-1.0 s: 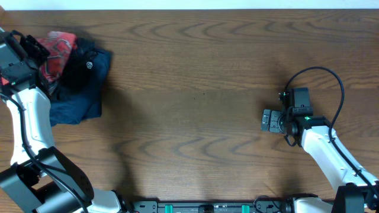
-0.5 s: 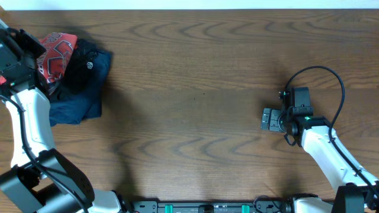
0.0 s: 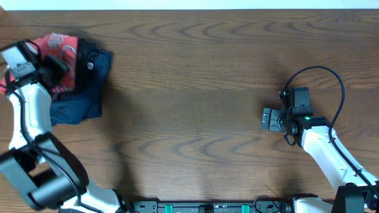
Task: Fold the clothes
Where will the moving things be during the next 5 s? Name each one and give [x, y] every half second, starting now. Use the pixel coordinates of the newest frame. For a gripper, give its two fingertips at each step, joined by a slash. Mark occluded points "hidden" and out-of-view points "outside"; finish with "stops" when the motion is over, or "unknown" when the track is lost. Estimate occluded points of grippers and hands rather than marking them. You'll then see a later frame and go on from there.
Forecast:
red printed t-shirt: [40, 64] [45, 70] stops
robot's left gripper: [58, 78]/[65, 69] [67, 84]/[73, 75] [93, 55]/[119, 45] [111, 99]/[137, 93] [91, 108]/[127, 106] [89, 116]/[126, 114] [93, 128]/[129, 126] stops
robot's right gripper: [265, 117]/[292, 121] [265, 117]/[292, 120] [259, 96]/[286, 99] [283, 72]/[314, 78] [306, 102]/[340, 114] [298, 130]/[330, 142] [296, 132]/[329, 143] [286, 115]/[321, 116] [277, 119]/[310, 117] stops

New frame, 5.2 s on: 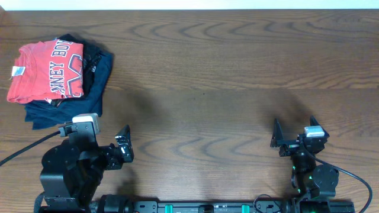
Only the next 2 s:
robot's left gripper: [94, 128]/[129, 126] [90, 145]/[123, 139] [95, 119]/[127, 117] [101, 119]/[132, 120] [101, 119]/[132, 120]

